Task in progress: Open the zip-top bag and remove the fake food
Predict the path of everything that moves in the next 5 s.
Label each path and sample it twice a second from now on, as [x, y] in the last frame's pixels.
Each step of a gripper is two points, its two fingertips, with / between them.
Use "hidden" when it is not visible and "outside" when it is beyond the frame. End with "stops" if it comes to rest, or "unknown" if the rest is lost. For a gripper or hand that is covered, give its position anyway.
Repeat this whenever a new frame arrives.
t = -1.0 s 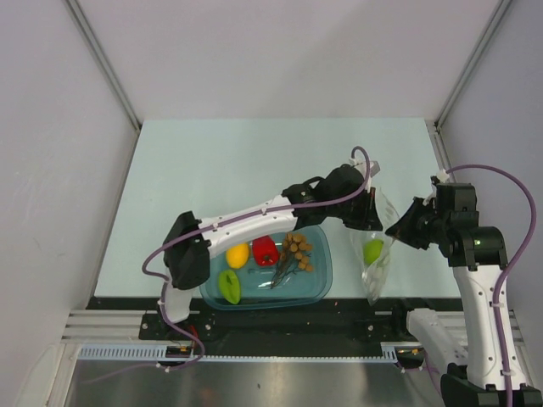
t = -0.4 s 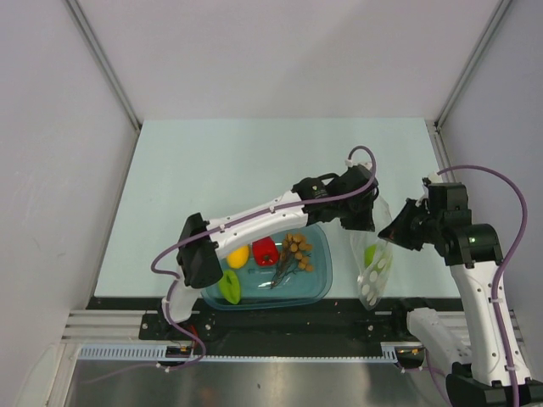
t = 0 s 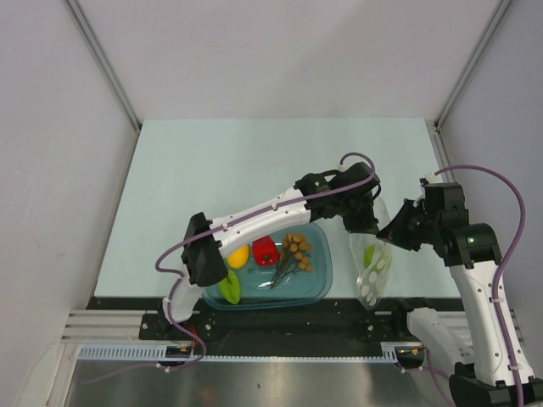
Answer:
green apple: [377, 257] [377, 260] [375, 257] [356, 242] [353, 249] [353, 251] [353, 252] [354, 253] [367, 242] [377, 238] [378, 238]
clear zip-top bag with white dots: [372, 254] [367, 261] [362, 263] [353, 250] [352, 253] [354, 253] [356, 253] [358, 253] [364, 242] stops
robot's left gripper: [378, 233]/[378, 233] [371, 238]/[371, 238] [360, 235]/[360, 235] [364, 223]/[368, 223] [358, 234]/[363, 236] [344, 232]/[364, 241] [343, 242]/[365, 253] [347, 244]/[367, 254] [358, 237]/[378, 247] [367, 229]/[386, 238] [373, 231]/[387, 234]
robot's right gripper: [378, 235]/[378, 235] [377, 236]/[377, 236] [373, 229]/[373, 229] [372, 230]/[372, 230] [375, 231]/[375, 231] [380, 229]/[380, 229] [383, 229]/[383, 229] [384, 230]/[384, 230] [396, 233]/[396, 233] [398, 238]/[398, 238] [397, 240]/[397, 240]

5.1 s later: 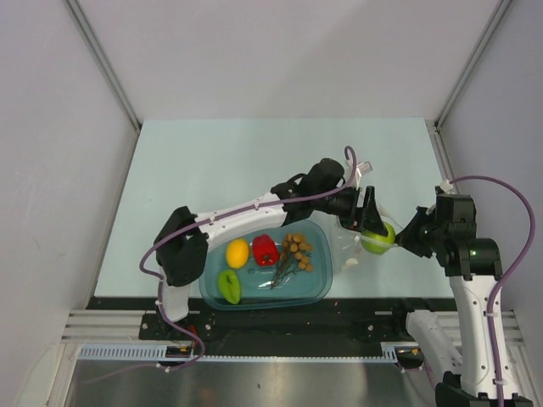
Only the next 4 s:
green apple: [378, 237] [389, 221] [386, 225] [385, 222] [338, 234] [260, 271] [253, 283] [256, 288] [258, 288]
clear zip-top bag with white dots: [363, 240] [364, 238] [365, 229] [378, 214] [388, 208] [397, 211] [413, 216] [404, 226] [384, 223]
robot's left gripper: [371, 230]/[386, 231] [382, 220]/[397, 211] [383, 225]/[389, 216] [397, 214]/[394, 211] [331, 219]/[347, 227] [245, 266]/[265, 275] [246, 277]/[266, 285] [247, 275]/[269, 285] [252, 251]/[276, 263]
robot's right gripper: [396, 239]/[396, 239] [395, 239]/[395, 239] [401, 229]/[401, 229] [396, 221]/[396, 221] [410, 214]/[410, 214] [412, 214]/[412, 214] [434, 208]/[434, 208] [398, 198]/[398, 198] [351, 180]/[377, 185]

